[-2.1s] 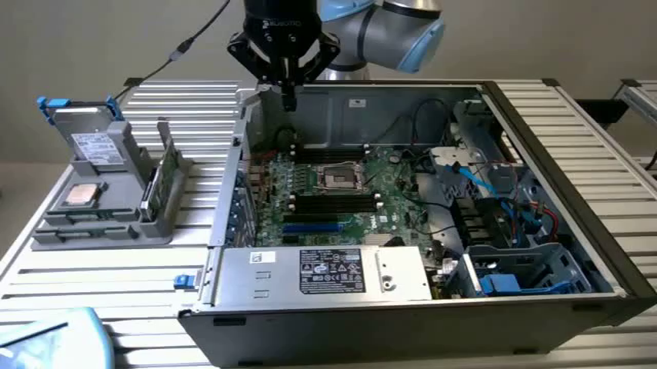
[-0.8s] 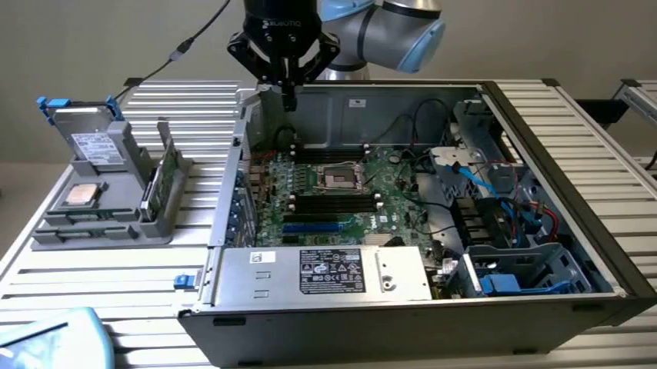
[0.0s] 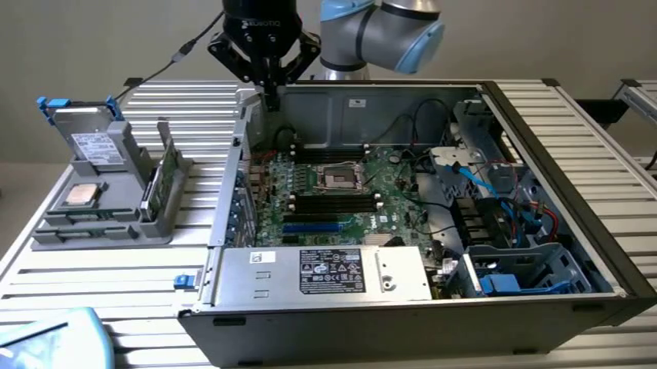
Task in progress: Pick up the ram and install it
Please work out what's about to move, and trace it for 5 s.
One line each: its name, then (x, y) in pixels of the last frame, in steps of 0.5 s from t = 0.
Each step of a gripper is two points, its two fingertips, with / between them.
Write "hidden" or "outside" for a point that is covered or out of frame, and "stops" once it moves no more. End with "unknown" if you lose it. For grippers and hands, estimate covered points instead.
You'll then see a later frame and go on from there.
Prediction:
gripper: (272, 107)/(272, 107) (255, 107)/(255, 107) (238, 107)/(238, 107) (221, 108)/(220, 108) (203, 108)/(203, 108) (186, 110)/(186, 110) (169, 112)/(169, 112) (154, 114)/(154, 114) (141, 117)/(141, 117) (135, 120)/(134, 120) (129, 123)/(129, 123)

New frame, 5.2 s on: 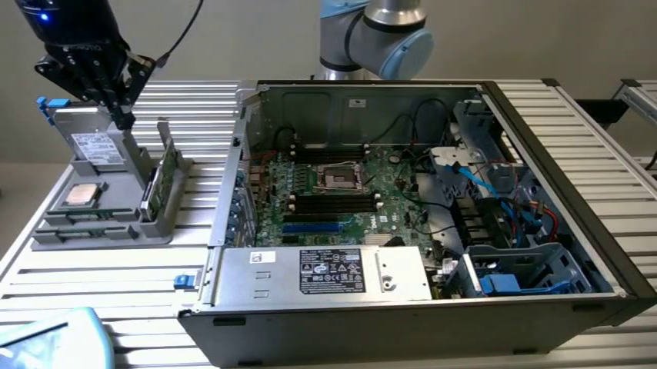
gripper: (127, 125)/(127, 125) (123, 127)/(123, 127) (116, 129)/(116, 129) (101, 131)/(101, 131) (88, 135)/(88, 135) (79, 142)/(79, 142) (72, 149)/(71, 149) (66, 160)/(66, 160) (62, 169)/(62, 169) (62, 176)/(62, 176) (63, 181)/(63, 181)

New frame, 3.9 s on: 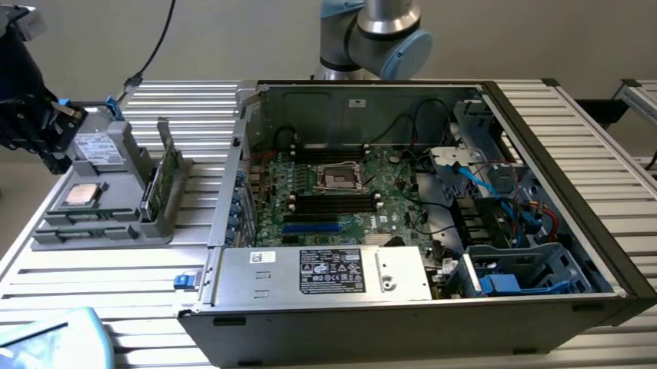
gripper: (63, 168)/(62, 167) (62, 174)/(62, 174) (63, 180)/(62, 180) (64, 184)/(63, 184) (64, 184)/(63, 184) (63, 184)/(63, 184) (63, 184)/(62, 184) (62, 185)/(62, 185) (62, 187)/(62, 187) stops

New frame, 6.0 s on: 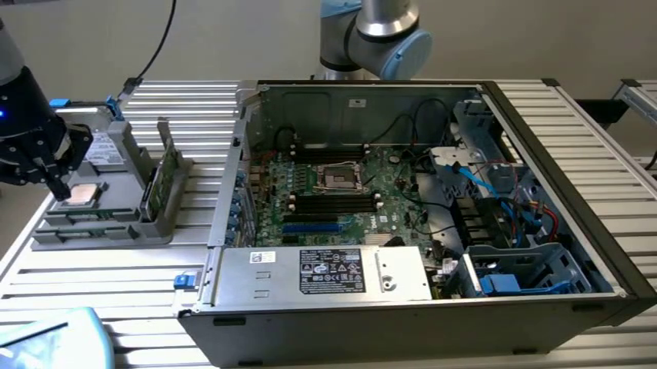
gripper: (63, 194)/(63, 194) (64, 196)/(64, 196) (65, 198)/(65, 198) (67, 199)/(67, 199) (69, 200)/(69, 200) (71, 200)/(71, 201) (72, 201)/(72, 201) stops

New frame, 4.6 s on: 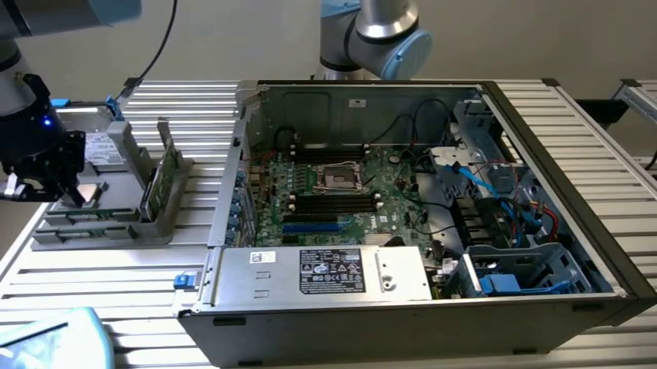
gripper: (74, 204)/(74, 204) (74, 206)/(74, 206) (74, 207)/(74, 207) (73, 208)/(73, 208) (73, 208)/(73, 208) (73, 208)/(73, 208) (74, 207)/(73, 210) (76, 203)/(70, 214) (78, 206)/(72, 217) (80, 210)/(74, 221) (82, 214)/(77, 225)

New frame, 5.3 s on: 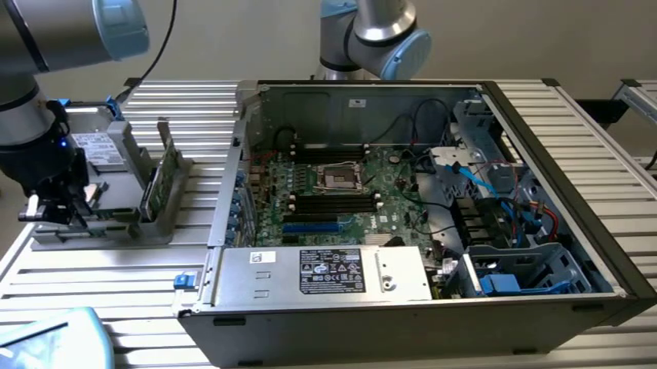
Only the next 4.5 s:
gripper: (84, 216)/(79, 227) (86, 220)/(82, 231) (89, 222)/(85, 233) (91, 225)/(87, 236) (94, 227)/(90, 238) stops

